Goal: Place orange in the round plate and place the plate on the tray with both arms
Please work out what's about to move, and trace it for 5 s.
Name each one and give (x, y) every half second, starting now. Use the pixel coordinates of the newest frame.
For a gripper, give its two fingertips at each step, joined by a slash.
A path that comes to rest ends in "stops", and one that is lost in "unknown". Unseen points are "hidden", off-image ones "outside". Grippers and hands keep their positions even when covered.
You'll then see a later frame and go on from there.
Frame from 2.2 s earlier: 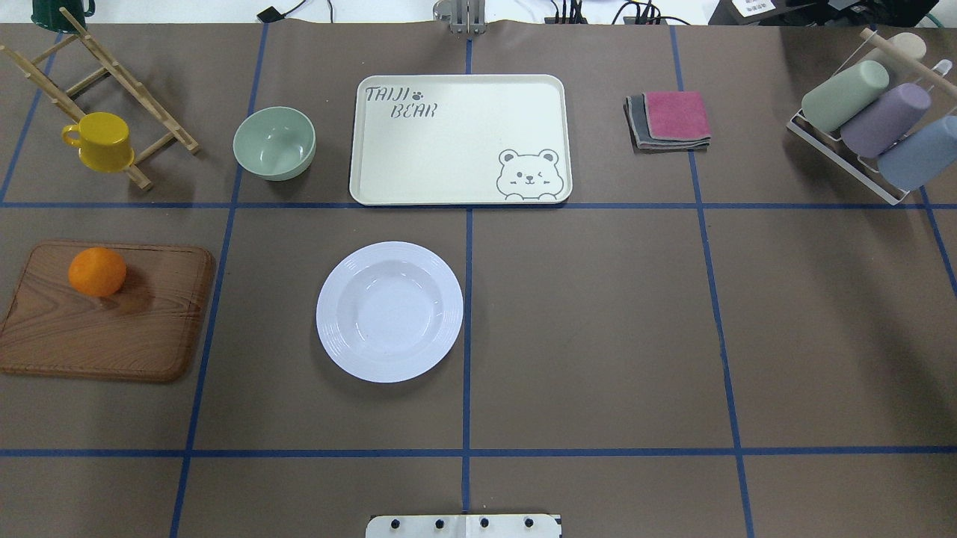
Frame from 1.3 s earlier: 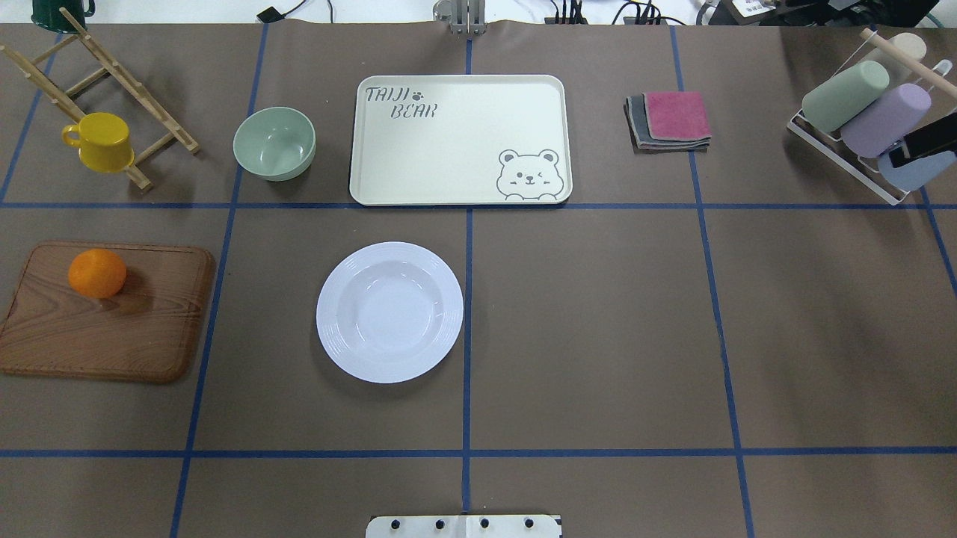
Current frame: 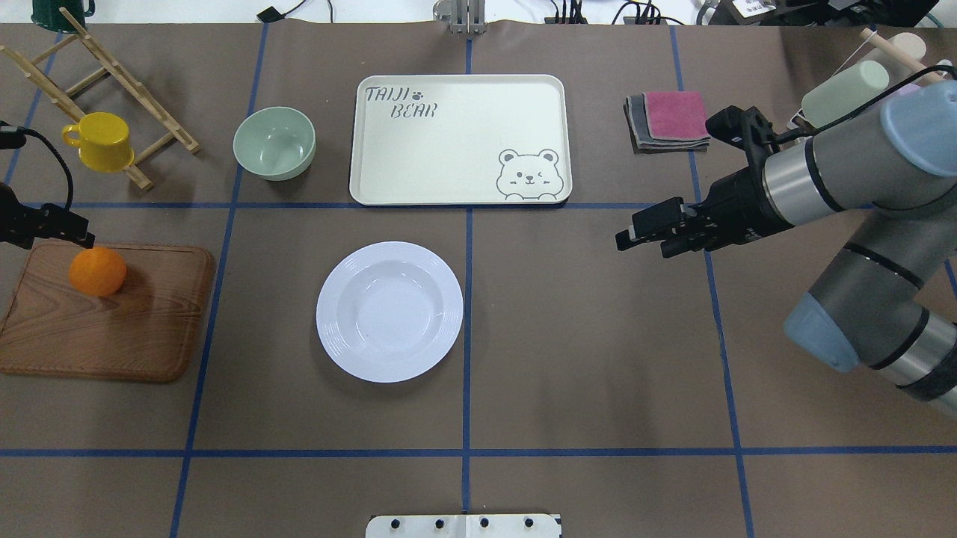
orange: (97, 272) (97, 272) (95, 273) (94, 274) (100, 271) (179, 271) (276, 273) (350, 283) (398, 323) (409, 331) (384, 332)
robot's left gripper: (31, 241)/(88, 242) (53, 255)/(109, 255) (70, 270)/(122, 268) (82, 272)/(131, 270) (88, 270)/(131, 269) (143, 241)/(192, 236) (272, 261)/(323, 253) (325, 277)/(380, 267) (323, 273)/(385, 262) (299, 255)/(362, 247) (289, 247)/(352, 239)
robot's right gripper: (618, 244)/(660, 251) (579, 273)/(621, 280) (565, 285)/(607, 292) (563, 288)/(605, 294) (558, 292)/(600, 298) (504, 309)/(542, 319) (475, 305)/(508, 318) (455, 295)/(488, 308) (436, 292)/(472, 305) (419, 300)/(455, 312) (414, 302)/(442, 312)

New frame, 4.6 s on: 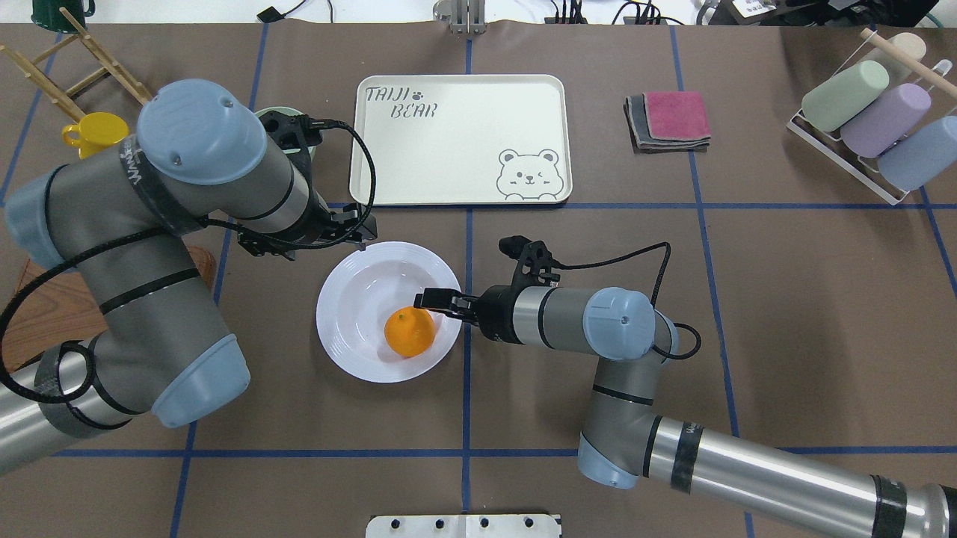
orange: (410, 332) (377, 332) (354, 317) (351, 271) (346, 228) (363, 181) (403, 124) (426, 121) (444, 127) (452, 132) (454, 135)
white round plate: (389, 311) (377, 309) (369, 307) (370, 295) (372, 238) (391, 188) (428, 133) (447, 130) (463, 138) (470, 142) (471, 144)
robot's left gripper: (296, 252)/(359, 244) (286, 248)/(349, 240) (280, 248)/(344, 240) (259, 232)/(324, 228) (185, 193)/(251, 197) (143, 165)/(210, 175) (139, 163)/(205, 174) (138, 164)/(204, 174) (137, 164)/(204, 173) (134, 161)/(200, 171) (131, 158)/(197, 168)
robot's right gripper: (417, 301)/(453, 313) (415, 303)/(436, 310) (419, 302)/(424, 304) (416, 295)/(418, 296) (421, 249)/(422, 250) (455, 181)/(455, 183) (468, 149)/(469, 151) (491, 146)/(492, 148) (497, 149)/(503, 162) (491, 162)/(520, 193) (499, 172)/(540, 197)

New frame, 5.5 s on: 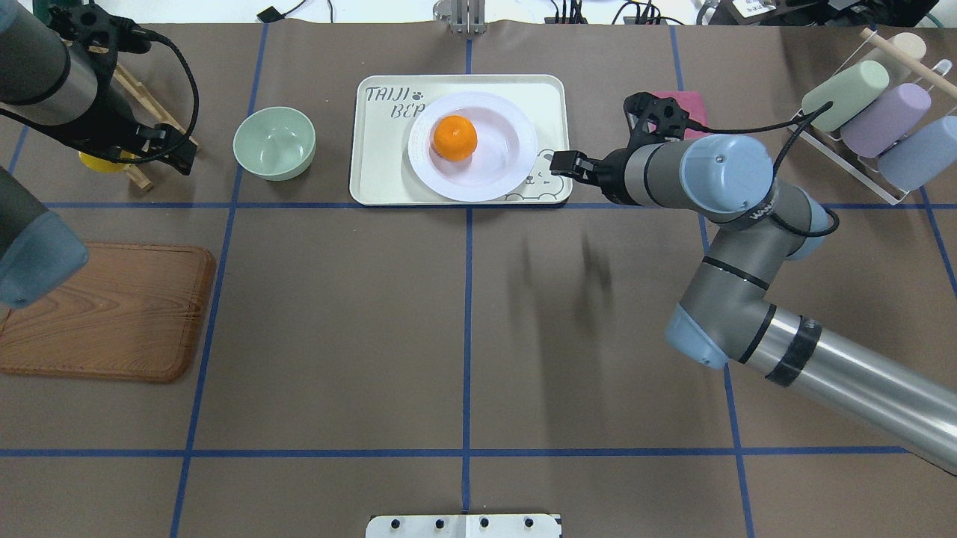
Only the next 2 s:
robot's left gripper: (118, 155)/(184, 167) (51, 147)/(115, 168) outside outside outside
robot's right gripper: (555, 171)/(601, 188) (643, 175)/(704, 172) (784, 170)/(850, 160) (927, 210)/outside outside

